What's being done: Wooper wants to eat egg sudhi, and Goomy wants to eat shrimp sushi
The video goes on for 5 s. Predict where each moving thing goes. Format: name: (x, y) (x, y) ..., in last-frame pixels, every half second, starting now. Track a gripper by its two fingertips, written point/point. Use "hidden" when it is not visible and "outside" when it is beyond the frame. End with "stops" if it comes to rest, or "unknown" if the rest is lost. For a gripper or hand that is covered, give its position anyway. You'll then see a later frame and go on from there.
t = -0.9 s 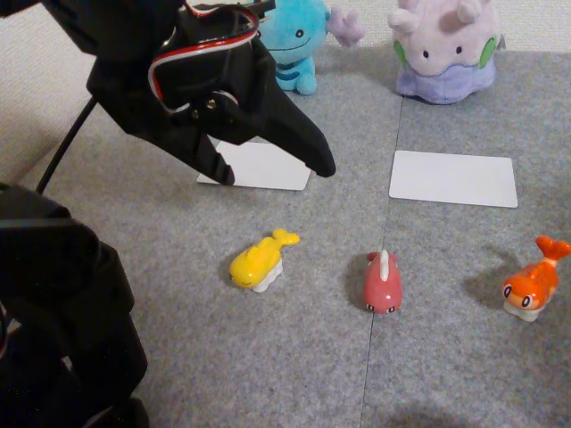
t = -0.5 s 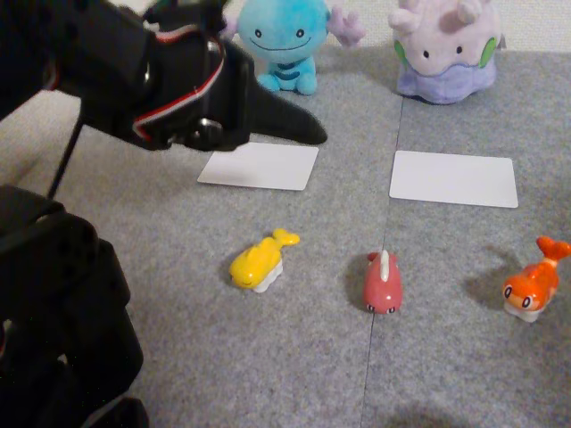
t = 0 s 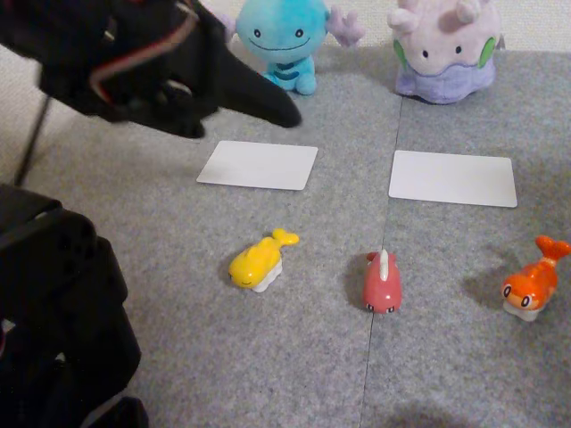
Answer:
yellow fish-shaped sushi toy: (261, 261) (261, 261) (257, 263) (252, 264) (247, 266) (250, 159) (254, 156) (262, 158) stops
gripper: (204, 142)/(263, 137) (192, 241)/(251, 241) (225, 292)/(274, 298) (253, 274)/(255, 275) (252, 270)/(252, 270) (273, 158)/(273, 158) (259, 150)/(259, 150) (268, 165)/(272, 166) (260, 160)/(304, 163) (306, 76)/(360, 78) (502, 254)/outside

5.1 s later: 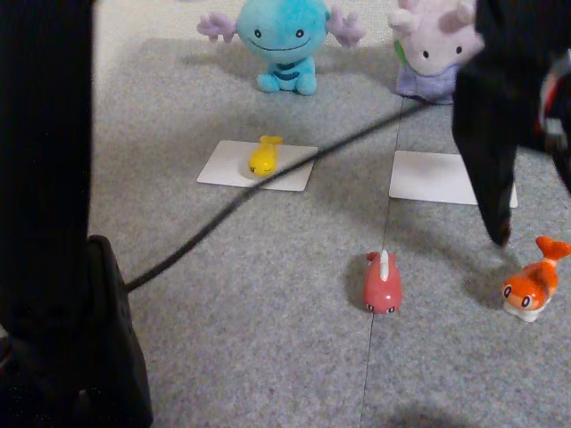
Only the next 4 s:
orange fish-shaped sushi toy: (534, 281) (536, 285) (497, 223) (462, 163) (447, 132) (453, 165) (454, 165) (456, 172) (455, 181)
gripper: (503, 283)/outside (513, 307)/outside (492, 302)/(499, 305) (412, 121)/(418, 121) (445, 169)/(451, 169) (446, 177)/(452, 177) (446, 179)/(455, 179) (446, 180)/(487, 182) unknown

